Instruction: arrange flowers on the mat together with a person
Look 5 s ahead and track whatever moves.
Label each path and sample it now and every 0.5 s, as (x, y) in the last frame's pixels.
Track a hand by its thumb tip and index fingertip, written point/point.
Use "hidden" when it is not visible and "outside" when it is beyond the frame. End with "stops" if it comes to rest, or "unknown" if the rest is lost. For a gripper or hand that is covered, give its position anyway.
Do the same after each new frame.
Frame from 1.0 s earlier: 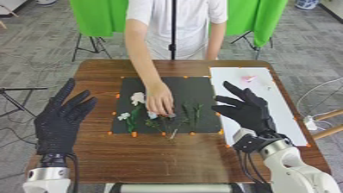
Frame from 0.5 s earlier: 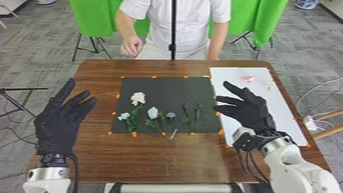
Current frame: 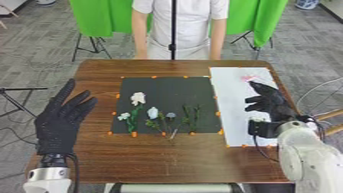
small white flower: (264, 86) (264, 86) (264, 86) (264, 86) (265, 85) (251, 80) (206, 81) (195, 91) (194, 101) (194, 104) (195, 105)
right robot hand: (270, 90)/(249, 82) (274, 89)/(262, 85) (273, 89)/(267, 86) (269, 94)/(264, 90) (268, 93)/(265, 90) (253, 83)/(249, 81) (209, 83)/(204, 80) (198, 92)/(193, 88) (198, 101)/(193, 98) (202, 98)/(196, 95) (207, 91)/(199, 89)

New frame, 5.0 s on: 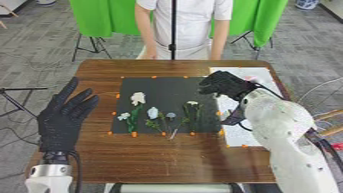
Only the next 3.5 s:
pink flower: (248, 79) (248, 79) (248, 79) (241, 85) (224, 99) (210, 112) stops
right robot hand: (207, 91)/(199, 89) (221, 91)/(203, 89) (234, 91)/(207, 90) (242, 92)/(209, 91) (240, 93)/(208, 92) stops
human hand on the left: (156, 57)/(152, 62) (193, 64)/(190, 70) (230, 72)/(228, 78) (247, 79)/(244, 86) (232, 87)/(228, 95) (229, 85)/(220, 90) (173, 39)/(171, 46) (155, 53)/(153, 59)

